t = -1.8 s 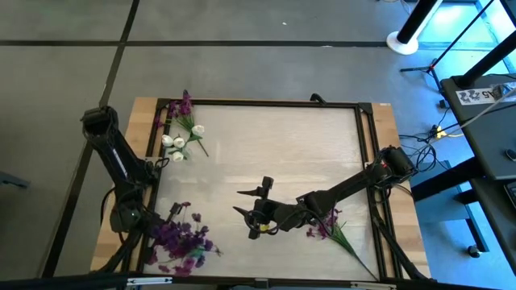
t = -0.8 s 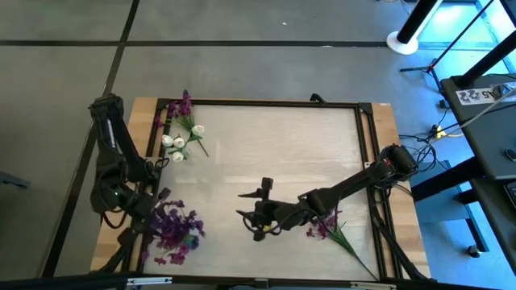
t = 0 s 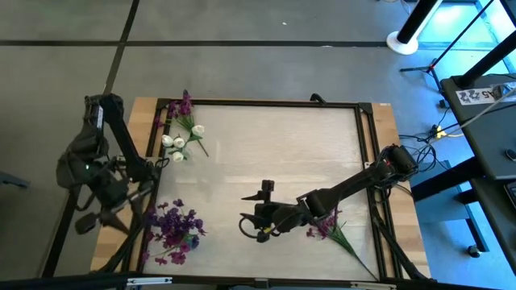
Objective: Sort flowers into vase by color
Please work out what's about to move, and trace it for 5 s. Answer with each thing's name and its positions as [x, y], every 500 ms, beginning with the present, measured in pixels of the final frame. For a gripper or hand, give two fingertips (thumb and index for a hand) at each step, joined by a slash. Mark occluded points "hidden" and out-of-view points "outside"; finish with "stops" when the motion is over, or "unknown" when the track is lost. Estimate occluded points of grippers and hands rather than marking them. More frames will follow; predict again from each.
teal vase: [189, 241] [189, 241] [189, 241] [194, 243] [200, 245] [202, 247] [201, 248] [205, 250] [209, 252] stops
dark purple flower bunch: [175, 233] [175, 233] [175, 233] [182, 235] [189, 238] [190, 238] [186, 234] [190, 236] [198, 242] stops
robot's left gripper: [146, 230]/[135, 238] [148, 253]/[140, 262] [155, 234]/[153, 241] [168, 243]/[167, 246] [180, 241]/[179, 245] [199, 236]/[198, 239] [179, 218]/[179, 221] [189, 226]/[188, 229] [186, 221]/[185, 224] [176, 208]/[175, 211] [179, 203]/[178, 207]
robot's right gripper: [240, 212]/[242, 198] [241, 213]/[243, 199] [241, 212]/[243, 198] [243, 203]/[246, 190] [246, 200]/[251, 187] [261, 202]/[265, 190] [299, 205]/[304, 194] [301, 206]/[306, 195] [300, 201]/[304, 190] [299, 206]/[304, 194] [338, 232]/[347, 220]

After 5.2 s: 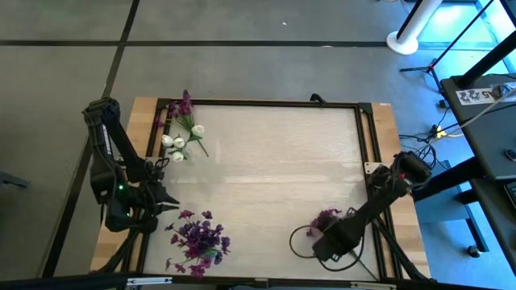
teal vase: [209, 252] [209, 252] [209, 252] [209, 252] [209, 252] [209, 252] [212, 250] [212, 246] [210, 244] [210, 241] [211, 238]
dark purple flower bunch: [198, 242] [198, 242] [198, 242] [198, 242] [198, 242] [199, 241] [203, 239] [203, 236] [200, 233] [201, 230] [203, 226]
magenta flower bunch with green stem: [336, 236] [335, 238] [315, 231] [282, 243] [262, 252] [255, 262] [252, 262] [251, 260] [249, 257] [247, 254] [245, 251]
robot's left gripper: [179, 203]/[179, 207] [180, 217]/[180, 220] [185, 223]/[184, 226] [187, 236]/[186, 239] [196, 242]/[195, 245] [211, 233]/[211, 236] [206, 234]/[205, 237] [204, 239]/[203, 242] [212, 229]/[212, 232] [217, 216]/[217, 219] [219, 210]/[220, 213]
robot's right gripper: [341, 244]/[352, 228] [337, 246]/[342, 237] [314, 225]/[314, 225] [267, 242]/[267, 242] [247, 258]/[247, 258] [233, 263]/[233, 262] [232, 263]/[232, 262] [230, 257]/[230, 256] [228, 254]/[228, 253] stops

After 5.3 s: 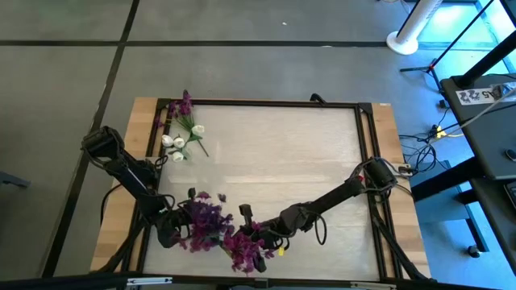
teal vase: [212, 236] [213, 236] [214, 236] [214, 234] [215, 233] [215, 233] [215, 232] [216, 230] [217, 229] [218, 227] [220, 225]
dark purple flower bunch: [204, 224] [205, 225] [206, 224] [207, 223] [207, 221] [208, 220] [208, 218] [208, 217] [209, 215] [211, 213] [214, 210]
robot's left gripper: [220, 210]/[220, 213] [219, 209]/[220, 213] [220, 209]/[220, 212] [221, 207]/[222, 210] [221, 207]/[222, 210] [220, 208]/[221, 211] [200, 208]/[199, 214] [201, 217]/[199, 228] [210, 218]/[208, 229] [212, 219]/[210, 231] [213, 214]/[211, 225]
robot's right gripper: [223, 248]/[223, 247] [224, 247]/[223, 246] [225, 251]/[225, 250] [222, 245]/[222, 245] [224, 248]/[224, 247] [225, 249]/[225, 249] [224, 248]/[224, 247] [224, 243]/[224, 242] [222, 238]/[222, 237] [224, 235]/[224, 234] [230, 245]/[230, 244]

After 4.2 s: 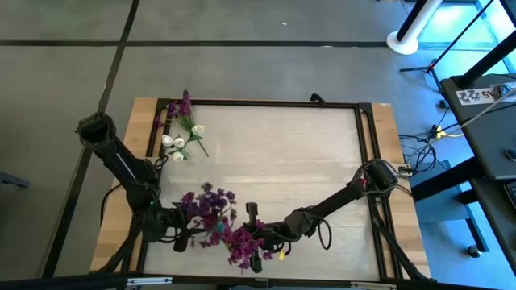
teal vase: [217, 228] [219, 226] [221, 224] [223, 222] [222, 221] [221, 220] [220, 219] [220, 219] [218, 219] [212, 218] [209, 217]
dark purple flower bunch: [209, 214] [212, 212] [215, 209] [218, 206] [218, 206] [217, 206] [217, 206] [216, 206] [213, 207] [203, 207] [201, 208]
magenta flower bunch with green stem: [243, 242] [243, 244] [244, 245] [245, 246] [241, 238] [237, 231] [232, 223] [225, 218] [225, 220] [224, 218] [221, 218]
person's hand: outside outside outside outside outside outside outside outside outside [15, 199]/[25, 203] [50, 116]/[60, 125]
robot's left gripper: [212, 219]/[210, 230] [210, 218]/[208, 230] [214, 216]/[212, 227] [217, 212]/[215, 224] [223, 214]/[221, 225] [225, 218]/[222, 229] [225, 217]/[222, 228] [225, 217]/[223, 228] [226, 216]/[223, 227] [216, 215]/[213, 226] [212, 217]/[209, 228]
robot's right gripper: [222, 238]/[222, 237] [228, 236]/[228, 235] [229, 244]/[229, 243] [229, 239]/[229, 238] [229, 230]/[229, 229] [225, 227]/[225, 226] [219, 222]/[219, 221] [217, 221]/[217, 220] [215, 224]/[215, 223] [215, 218]/[215, 217] [212, 220]/[212, 219]

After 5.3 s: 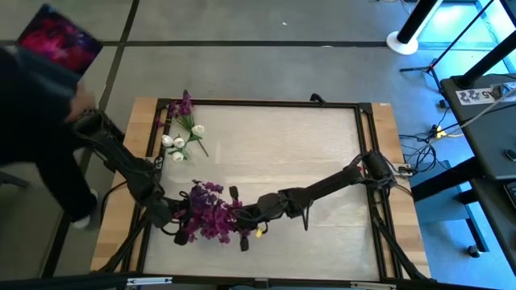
teal vase: [210, 217] [220, 217] [216, 215] [214, 209] [213, 203] [208, 202] stops
dark purple flower bunch: [203, 207] [214, 207] [210, 203] [209, 195] [206, 188] [200, 187] [196, 187] [194, 185] [193, 186] [192, 186] [197, 185]
magenta flower bunch with green stem: [218, 218] [217, 221] [212, 216] [209, 203] [206, 189] stops
person's hand: [81, 83]/[89, 90] [115, 40]/[121, 43] [149, 18]/[151, 26] [196, 6]/[194, 15] [250, 3]/[248, 10] [310, 8]/[307, 14] [394, 19]/[385, 25] [490, 16]/[482, 22] outside outside outside
robot's left gripper: [215, 215]/[212, 226] [229, 212]/[227, 224] [223, 209]/[220, 220] [227, 199]/[226, 210] [224, 190]/[222, 201] [219, 192]/[217, 203] [215, 198]/[213, 209] [210, 194]/[208, 204] [198, 191]/[196, 205] [192, 193]/[190, 206] [197, 193]/[195, 206]
robot's right gripper: [209, 222]/[209, 221] [211, 224]/[211, 224] [209, 217]/[209, 216] [207, 204]/[207, 203] [206, 187]/[206, 186] [203, 194]/[203, 194] stops

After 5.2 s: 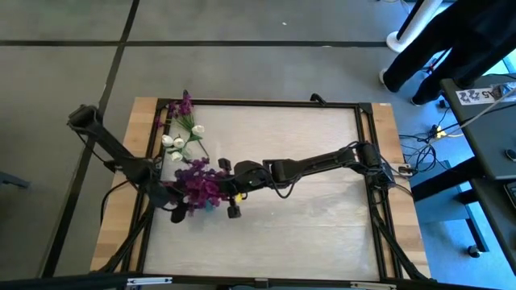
teal vase: [208, 202] [220, 203] [218, 201] [219, 203] [223, 204] [230, 207] stops
dark purple flower bunch: [198, 184] [210, 184] [209, 185] [209, 191] [216, 190] [225, 192] stops
magenta flower bunch with green stem: [204, 189] [209, 194] [210, 195] [215, 198] [221, 198] [230, 201] [235, 202] stops
robot's left gripper: [204, 194]/[203, 207] [219, 195]/[218, 208] [220, 194]/[219, 207] [219, 194]/[218, 207] [223, 194]/[221, 208] [223, 193]/[221, 207] [222, 193]/[221, 207] [206, 192]/[204, 207] [207, 126]/[213, 140] [180, 75]/[194, 80] [176, 94]/[188, 95]
robot's right gripper: [205, 194]/[205, 193] [214, 199]/[214, 198] [218, 200]/[217, 195] [220, 211]/[218, 193] [227, 212]/[227, 195] [239, 213]/[239, 195] [252, 212]/[252, 194] [267, 213]/[266, 195] [273, 199]/[274, 180] [284, 194]/[285, 175] [293, 190]/[295, 171]

